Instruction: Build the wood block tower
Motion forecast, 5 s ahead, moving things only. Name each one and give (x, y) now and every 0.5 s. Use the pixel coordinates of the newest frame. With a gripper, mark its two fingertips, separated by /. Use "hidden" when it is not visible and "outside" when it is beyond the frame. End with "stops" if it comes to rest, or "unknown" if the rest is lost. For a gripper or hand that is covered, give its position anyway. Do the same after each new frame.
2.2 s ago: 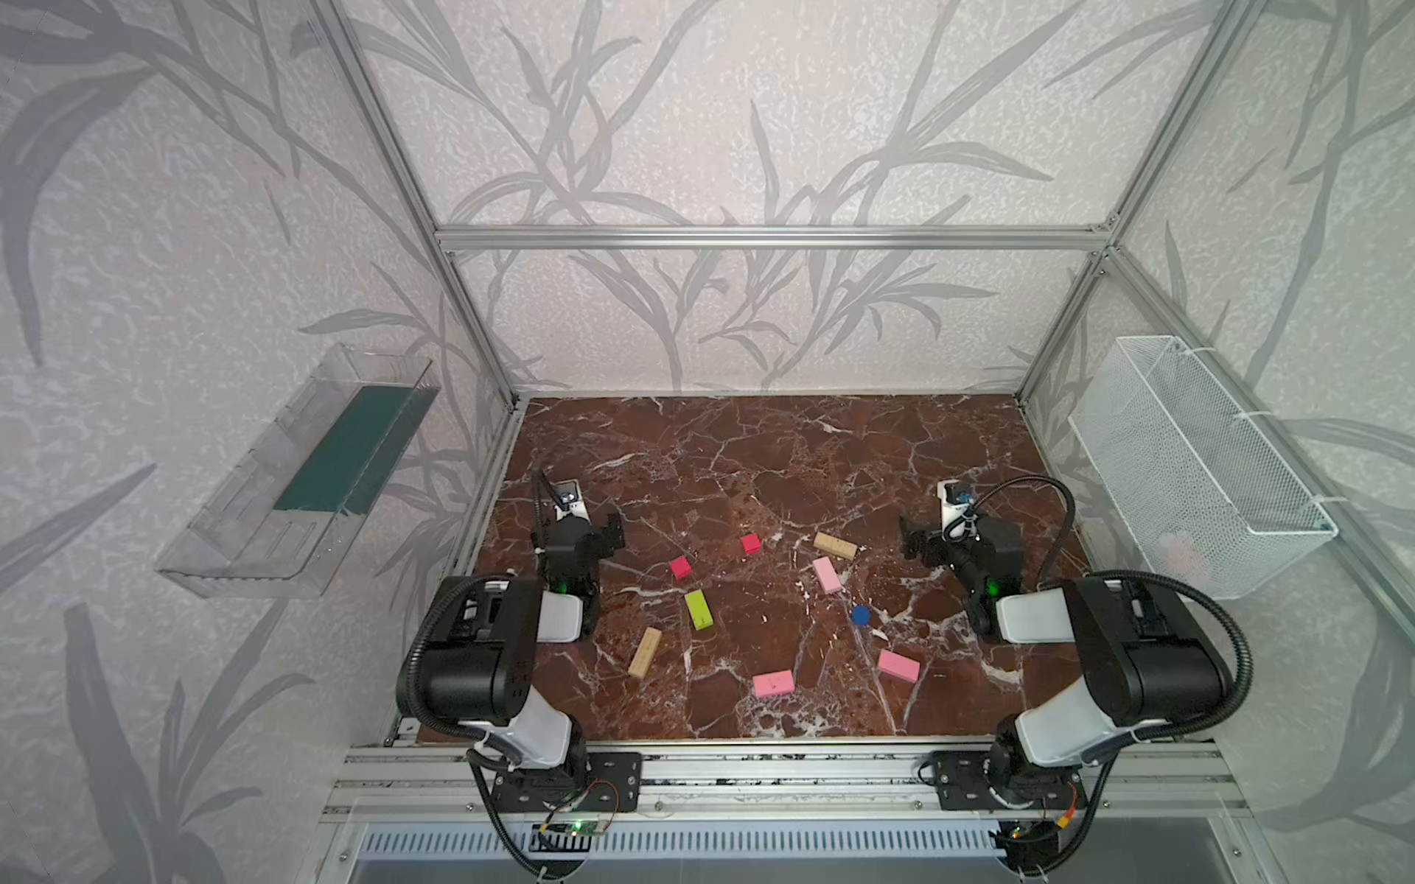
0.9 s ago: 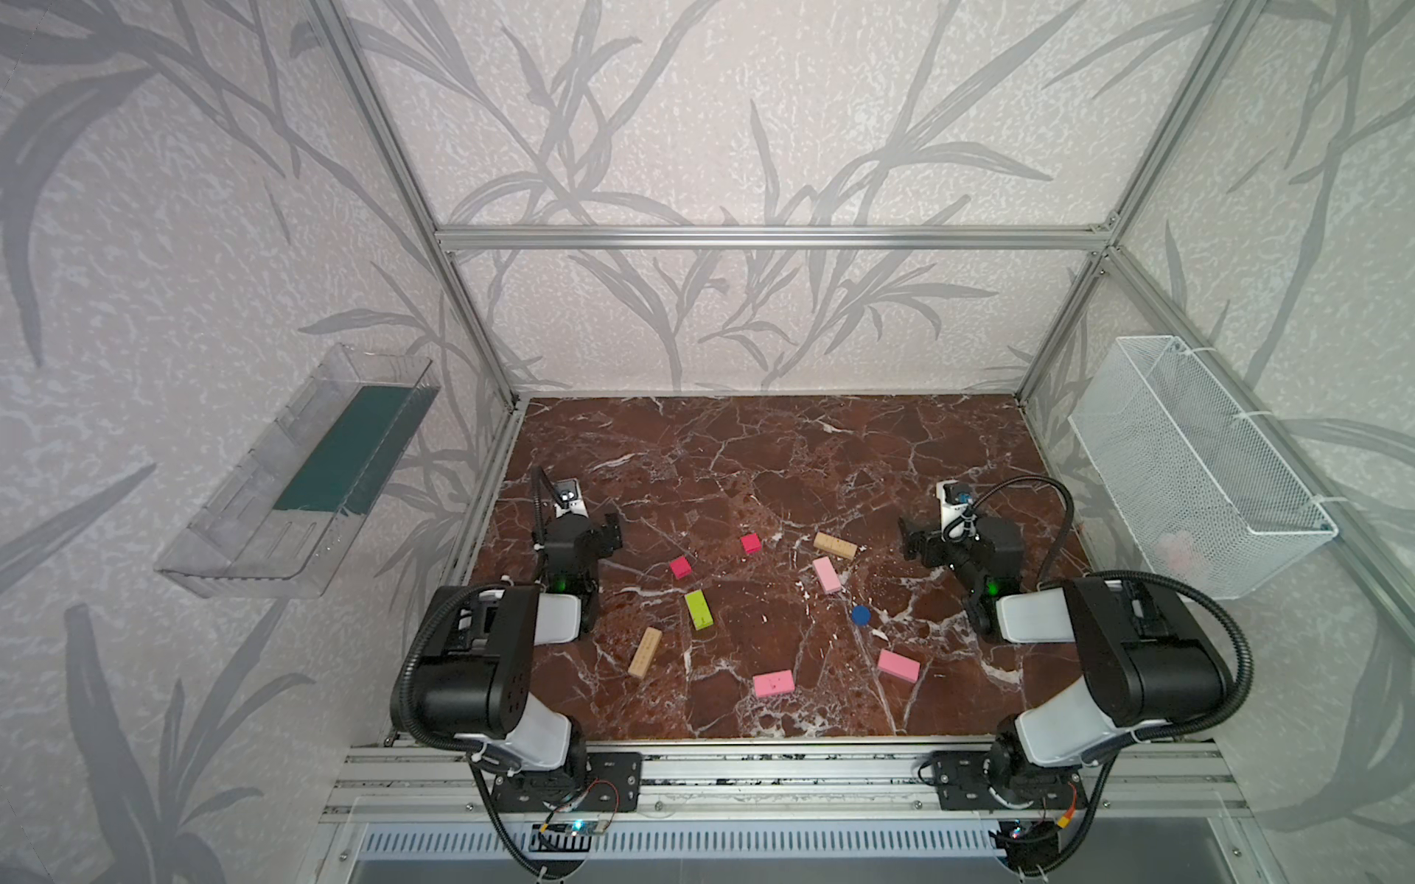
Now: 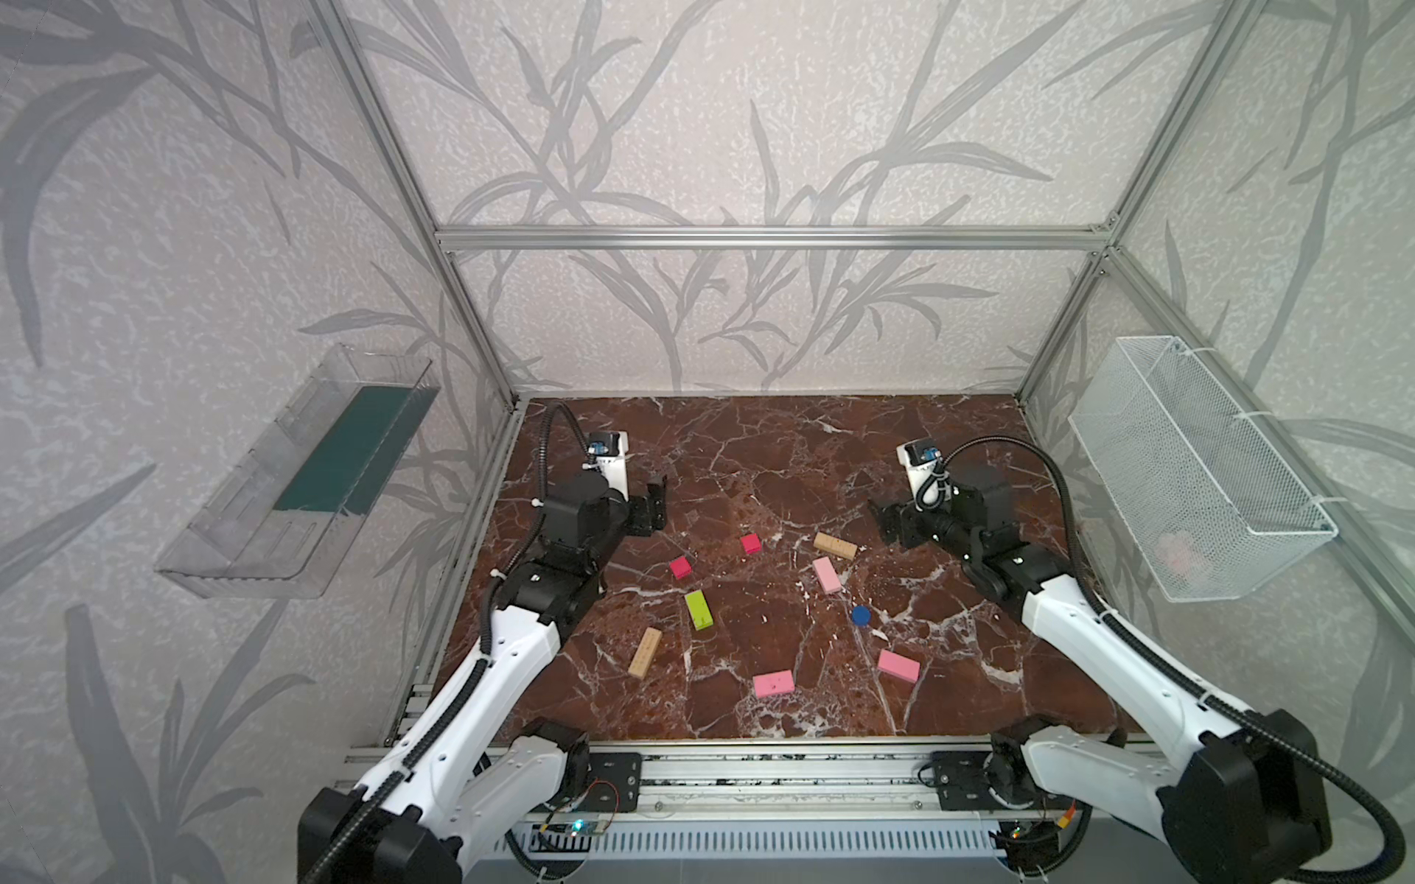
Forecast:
robot's left gripper: (617, 475)/(662, 477) (642, 507)/(682, 505) (650, 526)/(689, 525) (643, 527)/(684, 526) (638, 527)/(680, 526) (637, 527)/(679, 527) (635, 526)/(677, 527) stops
robot's right gripper: (869, 501)/(913, 483) (841, 538)/(876, 521) (828, 539)/(862, 528) (812, 542)/(857, 542) (820, 531)/(871, 542) (818, 534)/(868, 546) (813, 531)/(859, 543) (815, 534)/(855, 544) (815, 537)/(852, 544) (796, 537)/(835, 540) (761, 560)/(801, 558)

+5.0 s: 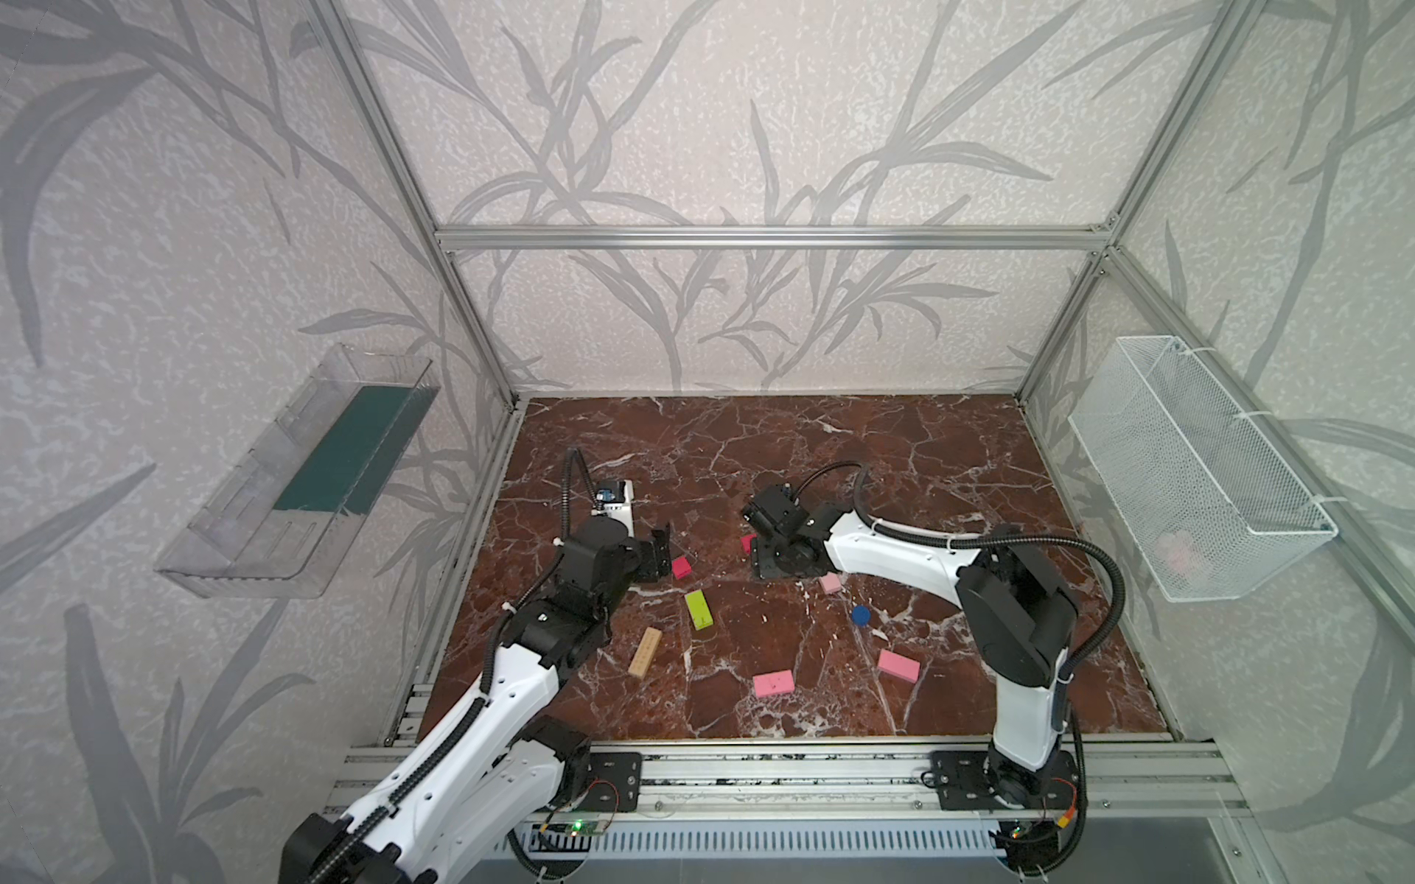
light pink block: (827, 575) hidden hidden hidden (860, 572) (860, 572) (860, 572) (860, 572) (860, 572) hidden hidden
robot's left gripper: (625, 527)/(668, 527) (624, 527)/(667, 527) (622, 527)/(666, 527) (622, 527)/(665, 527) (620, 529)/(664, 528) (620, 529)/(664, 529) (619, 529)/(663, 529) (619, 529)/(663, 529) (619, 542)/(661, 542) (623, 594)/(656, 589) (633, 635)/(664, 631)
robot's right gripper: (761, 561)/(801, 559) (771, 573)/(809, 571) (801, 568)/(840, 569) (795, 567)/(834, 567) (767, 563)/(805, 562) (765, 561)/(804, 560) (761, 562)/(808, 562) (762, 561)/(812, 560) (776, 541)/(829, 542) (788, 539)/(840, 539) (791, 542)/(840, 543)

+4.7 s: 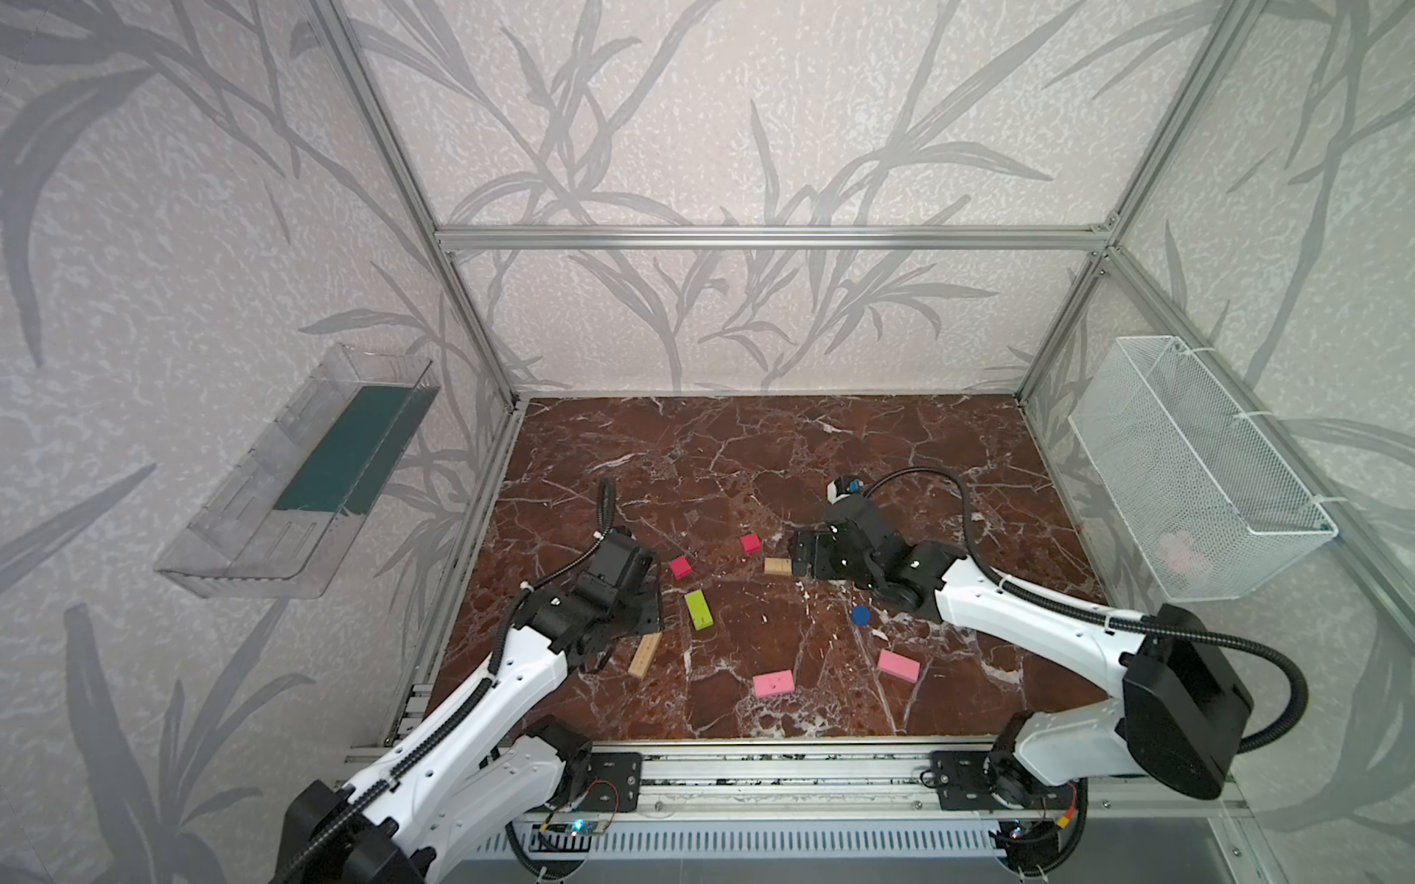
natural wood block: (646, 652) (646, 652) (646, 651) (656, 642) (708, 620) (755, 614) (782, 620) (794, 617) stops
robot's left gripper: (629, 610)/(661, 606) (632, 647)/(663, 642) (645, 650)/(664, 647) (655, 631)/(662, 630) (713, 593)/(720, 595) (768, 600)/(773, 605) (798, 613)/(802, 618) (803, 611)/(812, 625) (799, 602)/(816, 628) (802, 570)/(821, 598) (734, 536)/(760, 551)
robot's right gripper: (791, 543)/(842, 544) (788, 540)/(836, 541) (786, 540)/(834, 541) (790, 541)/(837, 543) (822, 530)/(868, 535) (872, 524)/(919, 529) (904, 530)/(953, 538) (905, 532)/(954, 540) (905, 532)/(955, 540) (901, 534)/(950, 542) (868, 565)/(869, 565)

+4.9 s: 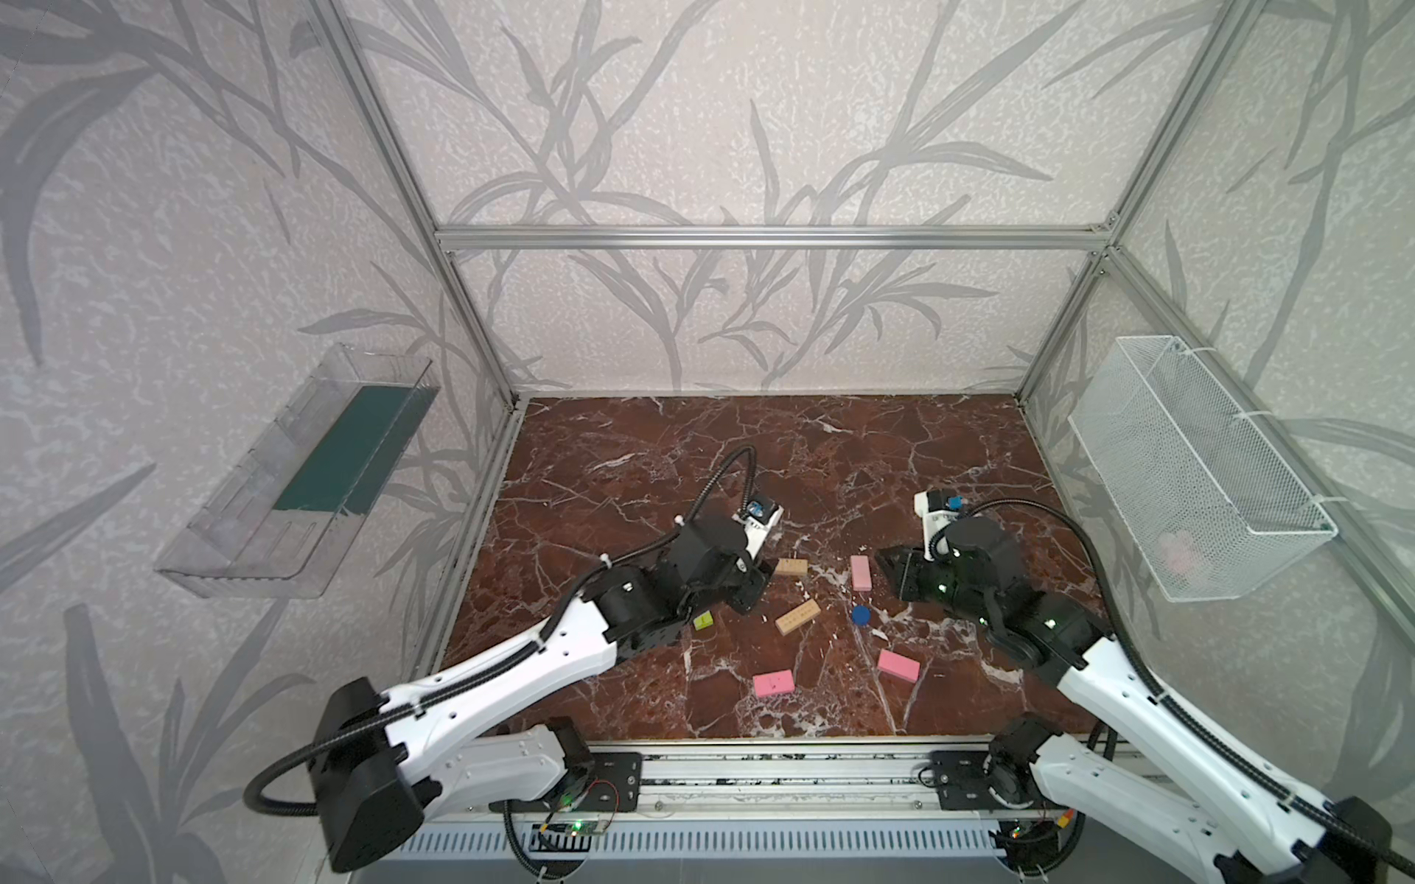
robot's left gripper: (750, 543)/(776, 562) (693, 531)/(720, 537) (684, 548)/(710, 550) (685, 550)/(710, 552) (685, 525)/(712, 526) (678, 508)/(705, 508) (670, 518)/(696, 516) (662, 519)/(688, 517) stops
robot's right gripper: (876, 555)/(882, 555) (832, 611)/(832, 611) (811, 642)/(811, 642) (796, 635)/(796, 635) (783, 625)/(783, 625) (787, 599)/(807, 593) (773, 610)/(824, 596) (771, 615)/(824, 604) (770, 617)/(824, 610) (774, 617)/(816, 612) (766, 608)/(807, 604)

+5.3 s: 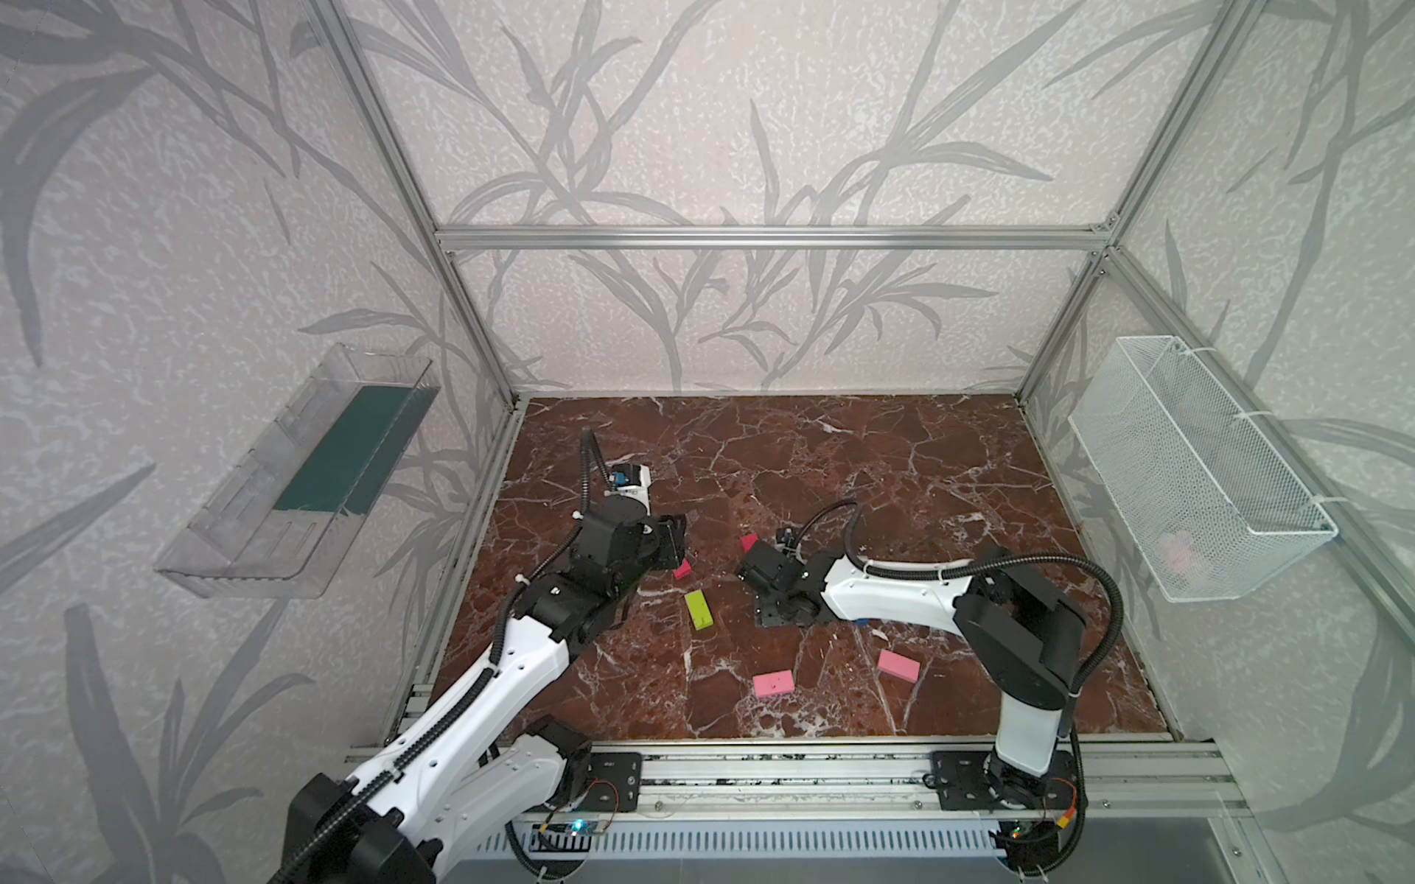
robot's right gripper: (766, 605)/(807, 602) (762, 602)/(806, 600) (756, 601)/(808, 599) (758, 587)/(812, 585) (765, 554)/(818, 554) (763, 561)/(815, 560) (764, 559)/(815, 560) (767, 561)/(806, 562) (765, 562)/(804, 563) (762, 568)/(800, 568) (760, 573)/(798, 572)

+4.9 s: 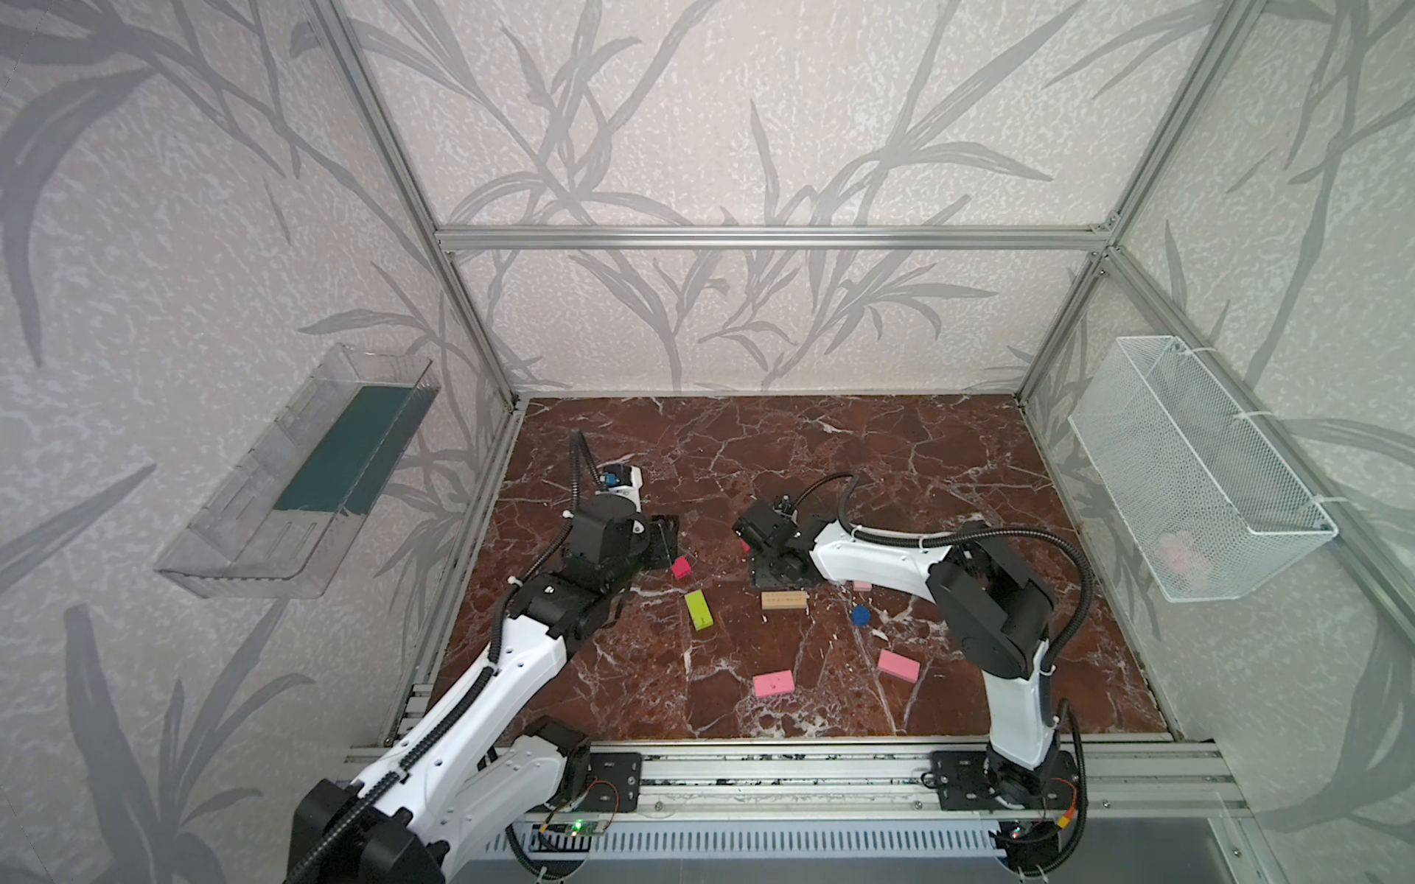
robot's left gripper: (652, 523)/(676, 520) (652, 523)/(676, 519) (652, 523)/(676, 519) (652, 524)/(676, 520) (652, 524)/(676, 521) (652, 524)/(676, 521) (652, 524)/(676, 521) (652, 524)/(676, 521) (655, 525)/(678, 521) (701, 546)/(701, 546) (742, 604)/(742, 604)
robot's right gripper: (760, 572)/(798, 571) (763, 577)/(802, 576) (763, 580)/(802, 578) (763, 581)/(802, 580) (763, 583)/(802, 581) (763, 584)/(803, 582) (764, 585)/(804, 583) (763, 588)/(811, 585) (759, 573)/(811, 572) (811, 569)/(834, 570) (844, 577)/(844, 577)

